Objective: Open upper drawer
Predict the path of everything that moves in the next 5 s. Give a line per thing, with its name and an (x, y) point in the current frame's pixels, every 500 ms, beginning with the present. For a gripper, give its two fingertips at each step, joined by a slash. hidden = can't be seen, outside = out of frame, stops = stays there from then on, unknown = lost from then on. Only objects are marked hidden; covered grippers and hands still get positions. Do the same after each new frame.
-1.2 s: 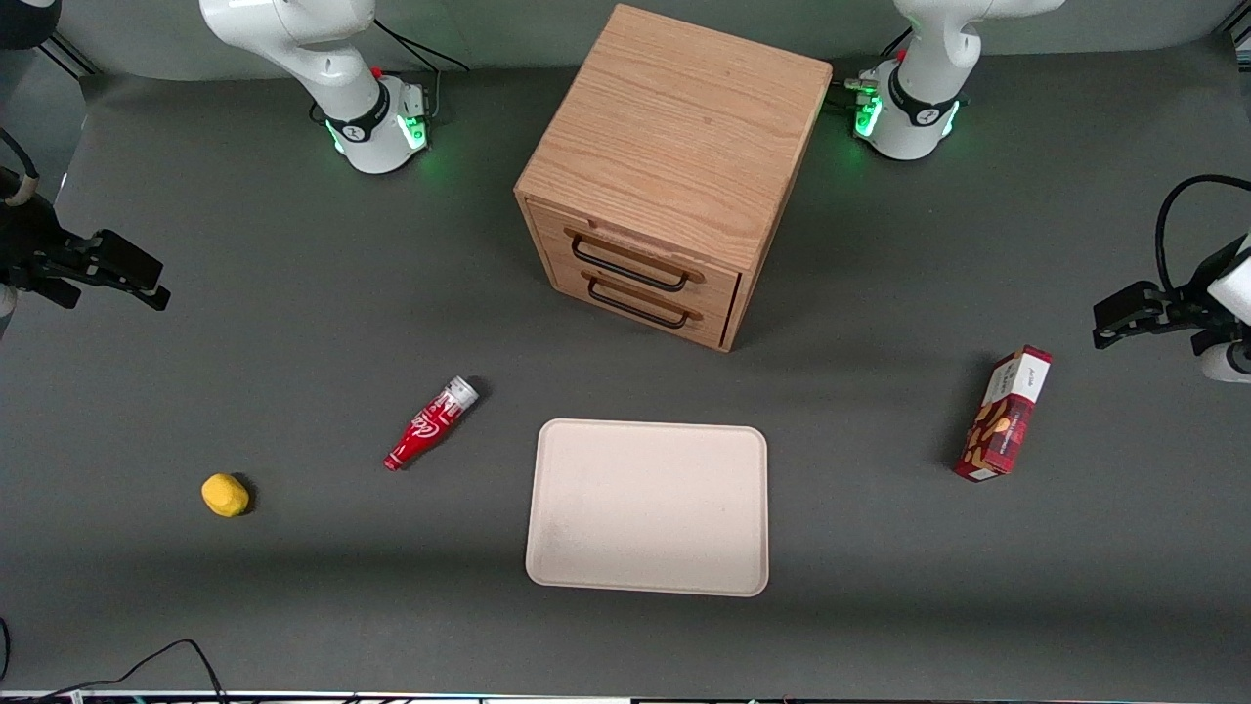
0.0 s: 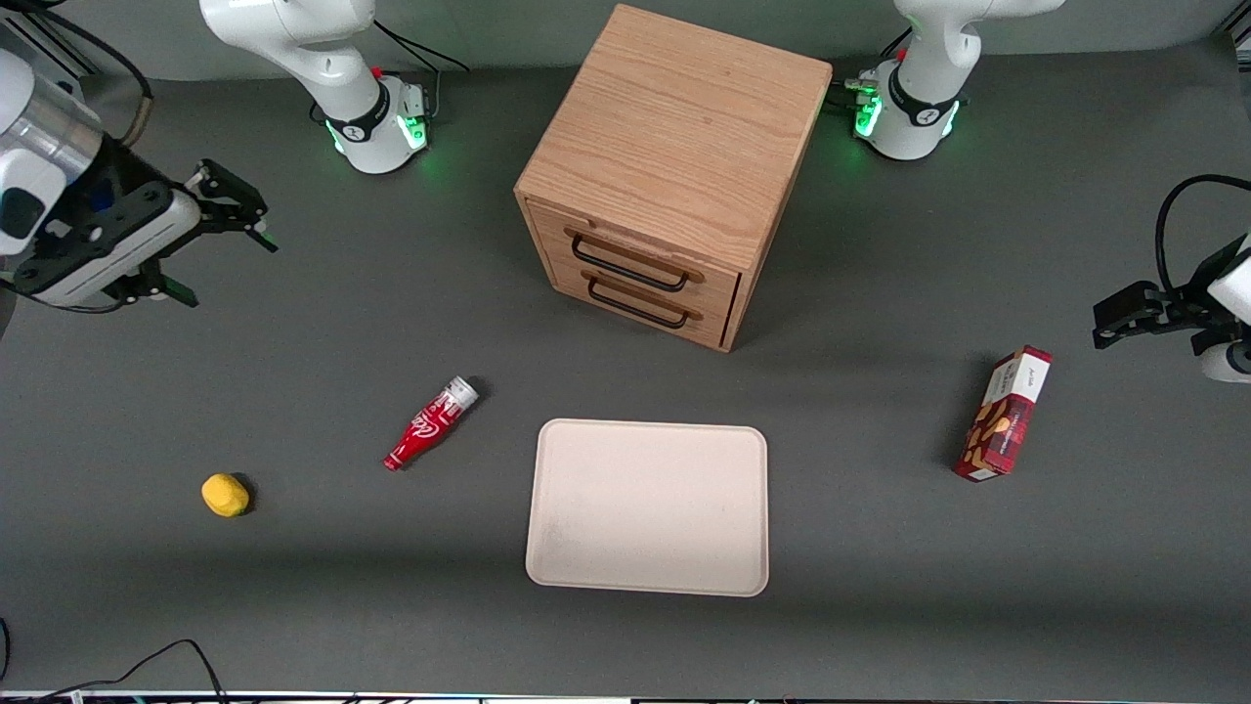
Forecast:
wooden upper drawer with black handle: (667, 180) (667, 180) (667, 180) (667, 180) (667, 180) (667, 180) (666, 182) (659, 197) (644, 230) (629, 264) (614, 297)
gripper: (199, 299)/(272, 249) (332, 277)/(394, 219) (465, 305)/(517, 246) (555, 328)/(598, 270) (582, 331)/(621, 276) (601, 322)/(637, 268) (604, 326)/(638, 274) (589, 341)/(623, 288) (552, 378)/(587, 325) (541, 414)/(579, 360) (521, 453)/(561, 401)

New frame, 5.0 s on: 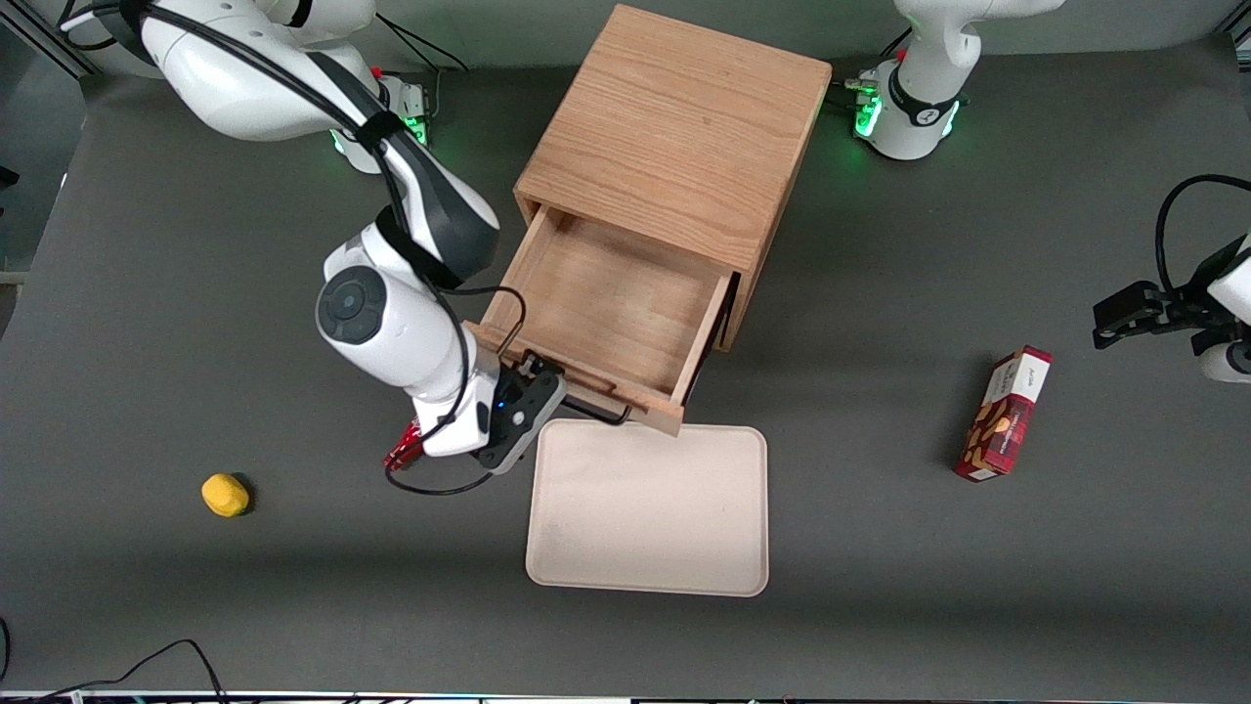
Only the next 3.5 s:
wooden upper drawer with black handle: (614, 297) (600, 327) stops
gripper: (521, 453)/(561, 401) (497, 486)/(538, 433) (488, 494)/(530, 441) (486, 489)/(529, 436) (494, 467)/(542, 416) (353, 414)/(415, 366) (157, 368)/(238, 343) (111, 313)/(184, 315)

